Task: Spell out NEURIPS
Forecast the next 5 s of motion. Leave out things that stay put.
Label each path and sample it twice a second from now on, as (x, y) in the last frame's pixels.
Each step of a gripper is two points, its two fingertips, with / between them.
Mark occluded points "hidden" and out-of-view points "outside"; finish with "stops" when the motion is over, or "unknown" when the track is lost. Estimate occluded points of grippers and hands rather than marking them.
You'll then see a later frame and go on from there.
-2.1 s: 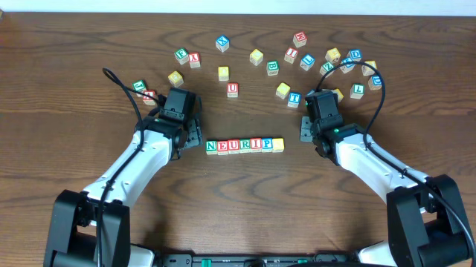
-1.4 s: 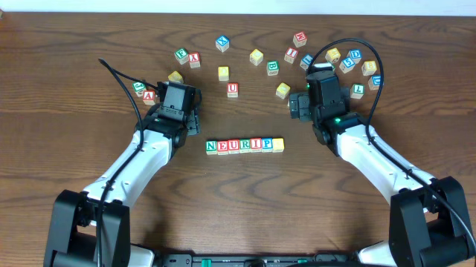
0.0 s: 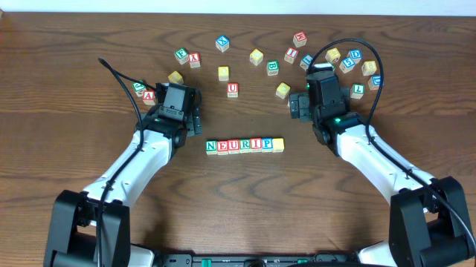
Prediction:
robot's left gripper: (152, 121)/(187, 118) (147, 88)/(184, 81) (159, 112)/(197, 120) (161, 134)/(198, 147) (161, 148)/(196, 161) (150, 148)/(188, 159) stops

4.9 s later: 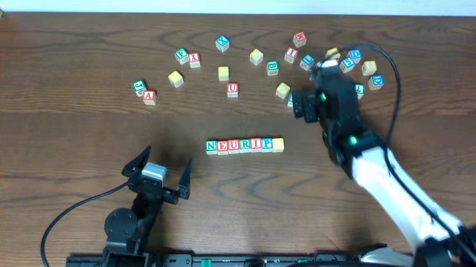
robot's right gripper: (298, 90)/(336, 82) (315, 120)/(354, 109) (314, 153)/(351, 139) (323, 167)/(359, 154) (333, 158)/(374, 148) (338, 155)/(380, 148) stops

